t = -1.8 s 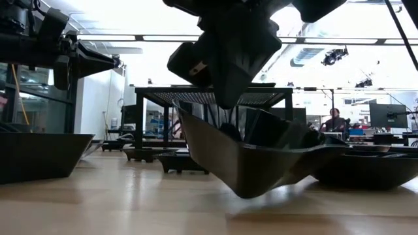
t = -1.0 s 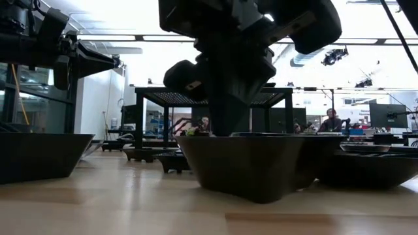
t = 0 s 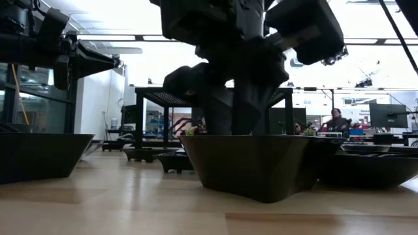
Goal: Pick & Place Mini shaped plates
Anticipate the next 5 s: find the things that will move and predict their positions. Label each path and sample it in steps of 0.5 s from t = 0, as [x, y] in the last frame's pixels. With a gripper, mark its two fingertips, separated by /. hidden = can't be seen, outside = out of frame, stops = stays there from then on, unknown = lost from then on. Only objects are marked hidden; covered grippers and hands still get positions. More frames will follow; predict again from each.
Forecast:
black star-shaped plate: [261, 166] [261, 166] [261, 164] [261, 153] [231, 92] [224, 42] [240, 39] [257, 57] [256, 58] [251, 56] [259, 59]
robot's right gripper: [237, 144]/[218, 147] [230, 146]/[223, 147] [228, 146]/[228, 146] [234, 131]/[234, 131] [223, 79]/[223, 79] [230, 38]/[230, 38] [250, 41]/[250, 41] [265, 57]/[265, 57] [265, 59]/[265, 59] [265, 58]/[265, 58] [273, 58]/[273, 58]

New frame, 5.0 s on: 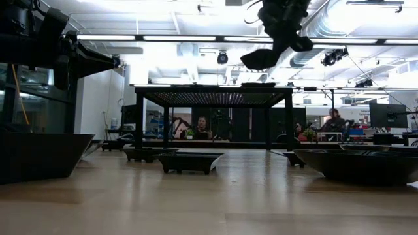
black star-shaped plate: [259, 59] [255, 52] [255, 57] [257, 67] [255, 70] [257, 72] [256, 75] [258, 84] [258, 88] stops
robot's right gripper: [273, 58]/[273, 58] [268, 52]/[268, 52] [268, 60]/[268, 60] [270, 70]/[270, 70] [268, 71]/[268, 71] [271, 74]/[271, 74] [271, 73]/[271, 73] [270, 73]/[272, 75] [267, 69]/[269, 71] [263, 58]/[264, 61] [255, 39]/[255, 41]

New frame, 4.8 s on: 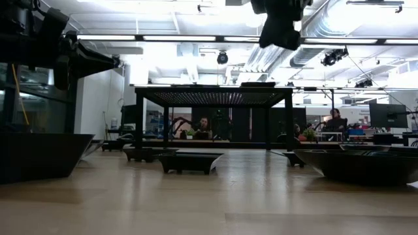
robot's right gripper: [259, 44]/[260, 47] [234, 41]/[233, 44] [202, 63]/[197, 65] [136, 49]/[131, 53] [100, 67]/[93, 65] [93, 56]/[82, 55] [84, 97]/[75, 89] [66, 123]/[53, 112] [56, 136]/[37, 115] [59, 152]/[46, 133] [60, 149]/[52, 137]

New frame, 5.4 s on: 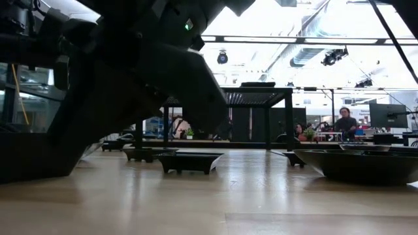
black star-shaped plate: [26, 156] [26, 156] [27, 155] [57, 128] [106, 105] [163, 53] [211, 34] [247, 26] [266, 25] [272, 44] [255, 73]
robot's right gripper: [61, 146]/[55, 137] [62, 144]/[60, 139] [65, 143]/[65, 143] [87, 102]/[87, 102] [138, 95]/[138, 95] [186, 45]/[186, 45] [224, 24]/[224, 24] [257, 14]/[257, 14] [282, 19]/[282, 19] [281, 40]/[281, 40] [263, 68]/[263, 68]

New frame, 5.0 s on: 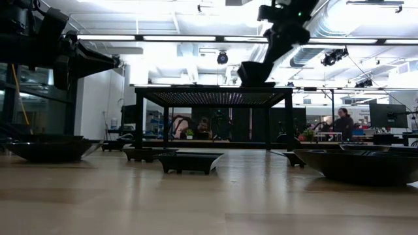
black star-shaped plate: [255, 73] [253, 76] [257, 77] [257, 77] [257, 76] [257, 82] [257, 87] stops
robot's right gripper: [263, 68]/[263, 68] [261, 71]/[261, 71] [264, 72]/[264, 72] [264, 72]/[264, 72] [264, 72]/[264, 72] [264, 72]/[263, 72] [270, 71]/[269, 70] [300, 64]/[298, 64] [330, 92]/[329, 93] [360, 124]/[359, 124] [360, 126]/[359, 126]

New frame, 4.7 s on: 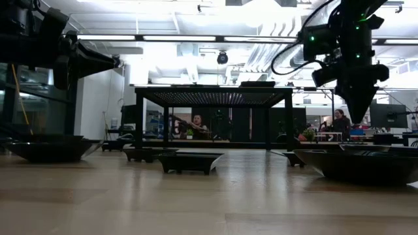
robot's right gripper: [358, 124]/[356, 124] [359, 125]/[359, 125] [358, 124]/[359, 122] [372, 146]/[374, 141] [354, 146]/[357, 143] [348, 145]/[353, 143] [348, 151]/[353, 149] [349, 153]/[352, 151] [355, 154]/[357, 153] stops

